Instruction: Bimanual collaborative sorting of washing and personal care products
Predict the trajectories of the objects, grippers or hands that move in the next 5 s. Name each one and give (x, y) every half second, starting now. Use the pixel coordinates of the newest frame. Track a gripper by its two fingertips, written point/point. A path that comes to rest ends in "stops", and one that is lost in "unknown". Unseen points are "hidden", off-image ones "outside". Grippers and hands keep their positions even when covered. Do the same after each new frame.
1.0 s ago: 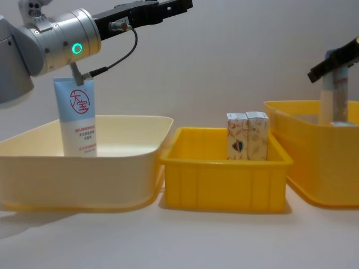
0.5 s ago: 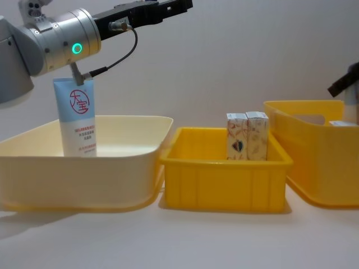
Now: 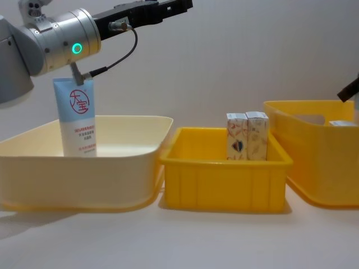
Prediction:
blue and white facial cleanser tube: (358, 117) (358, 116) (358, 116) (349, 112) (333, 102) (340, 103) (358, 109) hidden hidden hidden hidden
right gripper: (342, 97)/(340, 99) (340, 97)/(339, 99) (339, 98)/(338, 99) (330, 94)/(329, 96) (313, 86)/(312, 88) (318, 87)/(318, 89) (338, 92)/(337, 94) outside outside outside outside

